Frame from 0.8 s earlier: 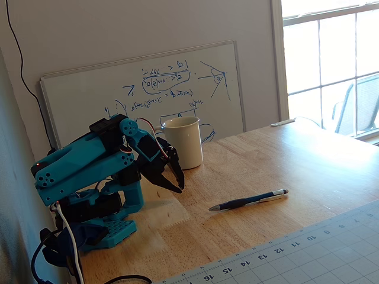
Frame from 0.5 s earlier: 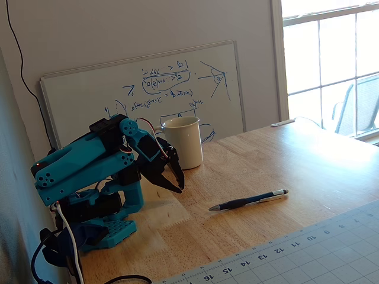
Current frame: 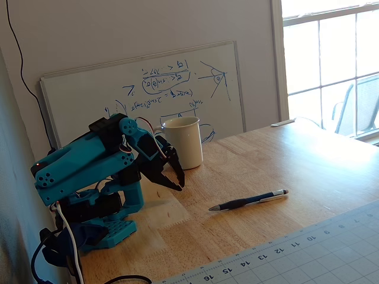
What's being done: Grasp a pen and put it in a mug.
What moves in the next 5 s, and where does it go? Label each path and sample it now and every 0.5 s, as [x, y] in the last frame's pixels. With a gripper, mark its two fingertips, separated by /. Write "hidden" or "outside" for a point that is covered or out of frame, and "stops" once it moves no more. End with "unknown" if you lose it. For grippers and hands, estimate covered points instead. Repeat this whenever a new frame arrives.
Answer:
blue and silver pen: [249, 200] [249, 200] [249, 200] [249, 200] [247, 196] [249, 157] [226, 116] [204, 93] [200, 96] [185, 103] [175, 100]
white ceramic mug: [180, 143] [180, 143] [180, 143] [180, 143] [180, 143] [180, 143] [180, 143] [180, 143] [180, 143] [180, 143] [172, 142]
gripper: [183, 189]/[183, 189] [195, 166]/[209, 162] [234, 171]/[245, 182] [232, 201]/[242, 214] [235, 200]/[238, 205] [243, 168]/[245, 170] [223, 120]/[228, 118] [205, 98]/[205, 93] [208, 93]/[205, 90] [189, 104]/[186, 102] [180, 91]/[176, 89]

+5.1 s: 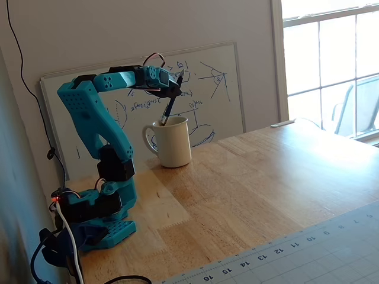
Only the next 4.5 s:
blue and silver pen: [173, 98] [165, 129] [164, 132] [164, 134] hidden hidden [169, 138] stops
gripper: [180, 91]/[176, 88] [180, 89]/[170, 84] [184, 82]/[170, 72] [210, 94]/[214, 72] [201, 143]/[211, 125] [187, 172]/[192, 165] [188, 194]/[193, 188] [188, 193]/[190, 191] stops

